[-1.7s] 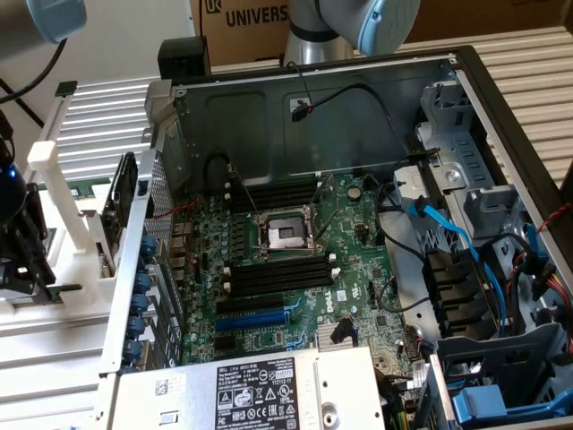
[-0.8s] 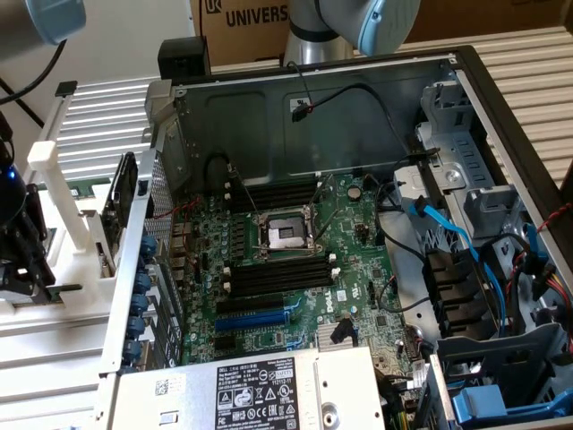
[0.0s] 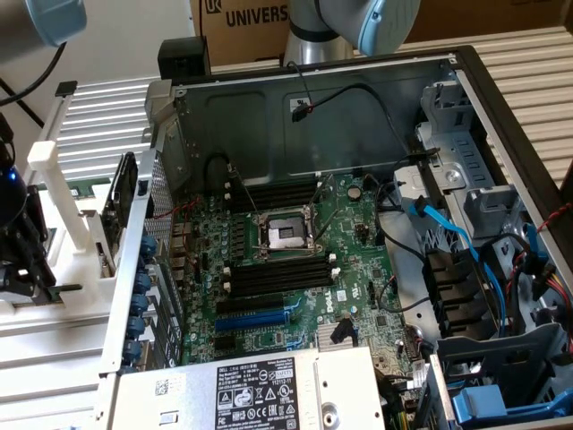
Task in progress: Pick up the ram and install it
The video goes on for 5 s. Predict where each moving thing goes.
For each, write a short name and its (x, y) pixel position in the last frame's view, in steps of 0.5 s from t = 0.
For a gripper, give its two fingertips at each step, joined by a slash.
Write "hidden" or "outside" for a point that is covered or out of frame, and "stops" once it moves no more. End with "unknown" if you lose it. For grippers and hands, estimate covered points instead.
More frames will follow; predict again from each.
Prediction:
green RAM stick: (26, 295) (24, 292) (23, 289) (21, 286) (18, 279) (10, 258) (4, 244) (3, 223) (3, 201) (2, 178) (2, 155)
robot gripper: (44, 299)/(45, 293) (41, 294)/(42, 288) (39, 290)/(40, 284) (36, 285)/(38, 280) (31, 277)/(33, 272) (19, 258)/(21, 253) (9, 243)/(12, 237) (3, 221)/(5, 216) (0, 209)/(2, 203) outside outside

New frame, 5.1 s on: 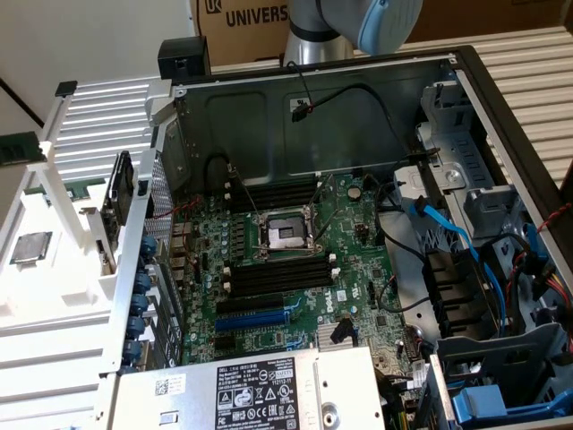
green RAM stick: (2, 150) (2, 149) (6, 144) (11, 135) (33, 130) (55, 125) (77, 121) (99, 116) (122, 113) (144, 110) (167, 110)
robot gripper: outside (0, 145)/(2, 140) (9, 140)/(11, 135) (23, 132)/(26, 126) (46, 127)/(48, 121) (68, 121)/(70, 116) (91, 116)/(92, 111) (114, 111)/(115, 106) (136, 109)/(137, 103) (158, 107)/(159, 101) (182, 107)/(182, 101)

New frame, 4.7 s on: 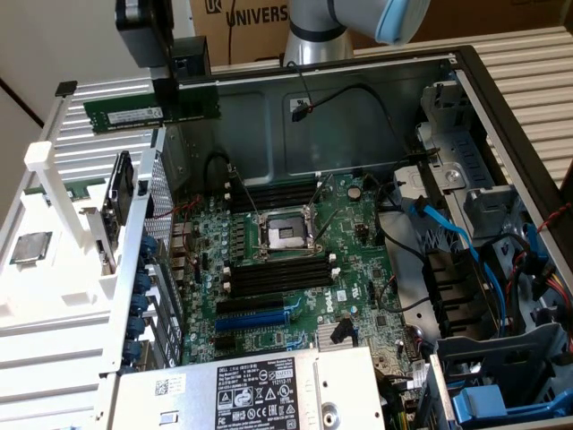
green RAM stick: (153, 109) (176, 111) (200, 112) (223, 114) (231, 126) (238, 138) (246, 150) (251, 158) stops
robot gripper: (167, 106)/(168, 100) (191, 107)/(192, 102) (215, 109)/(215, 103) (239, 110)/(239, 105) (247, 123)/(247, 117) (254, 135)/(254, 130) (262, 148)/(262, 142) (267, 155)/(267, 150) stops

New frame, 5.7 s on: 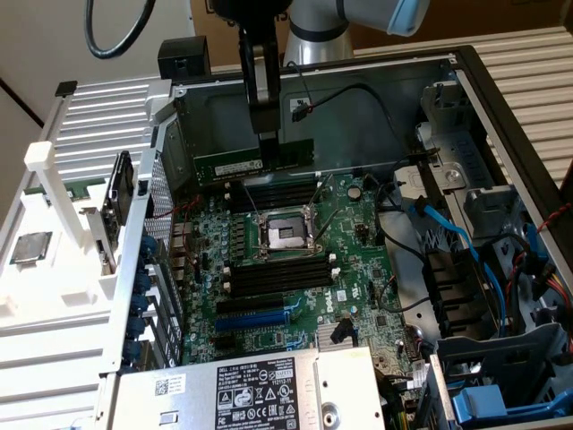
green RAM stick: (254, 162) (256, 164) (258, 165) (259, 165) (261, 165) (263, 170) (266, 178) (269, 187) (273, 197) (275, 203) (275, 207)
robot gripper: (270, 159)/(270, 154) (273, 161)/(273, 156) (274, 162)/(274, 157) (275, 162)/(275, 157) (277, 162)/(277, 157) (278, 168)/(278, 162) (281, 175)/(281, 170) (284, 185)/(284, 180) (288, 195)/(288, 190) (289, 201)/(289, 195) (290, 205)/(290, 200)

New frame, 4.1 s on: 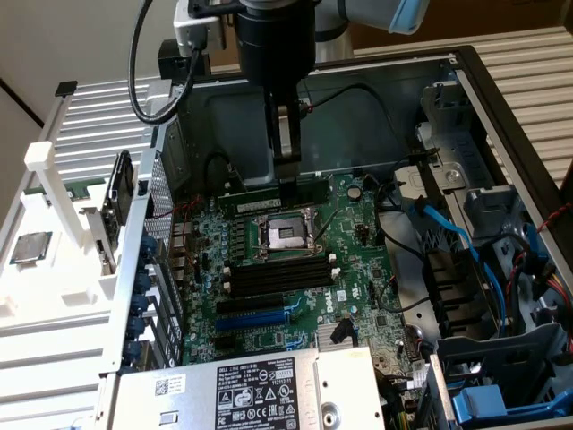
green RAM stick: (274, 199) (275, 204) (276, 208) (276, 213) (277, 218) (278, 220) (278, 220) (278, 221) (278, 223) stops
robot gripper: (288, 197)/(288, 192) (289, 202)/(289, 196) (290, 206)/(290, 201) (291, 211)/(291, 206) (292, 216)/(292, 210) (292, 218)/(292, 213) (292, 219)/(292, 213) (292, 219)/(292, 214) (292, 222)/(292, 216) stops

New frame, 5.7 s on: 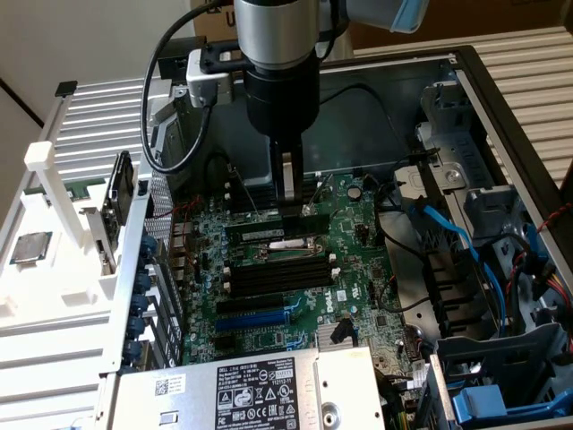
green RAM stick: (277, 230) (277, 233) (277, 235) (277, 238) (278, 240) (278, 244) (279, 247) (280, 250) (280, 254) stops
robot gripper: (291, 228)/(291, 223) (291, 231)/(291, 226) (291, 234)/(291, 228) (292, 236)/(292, 231) (292, 239)/(292, 233) (292, 242)/(292, 236) (293, 245)/(293, 240) (294, 248)/(294, 243) (295, 252)/(295, 246) stops

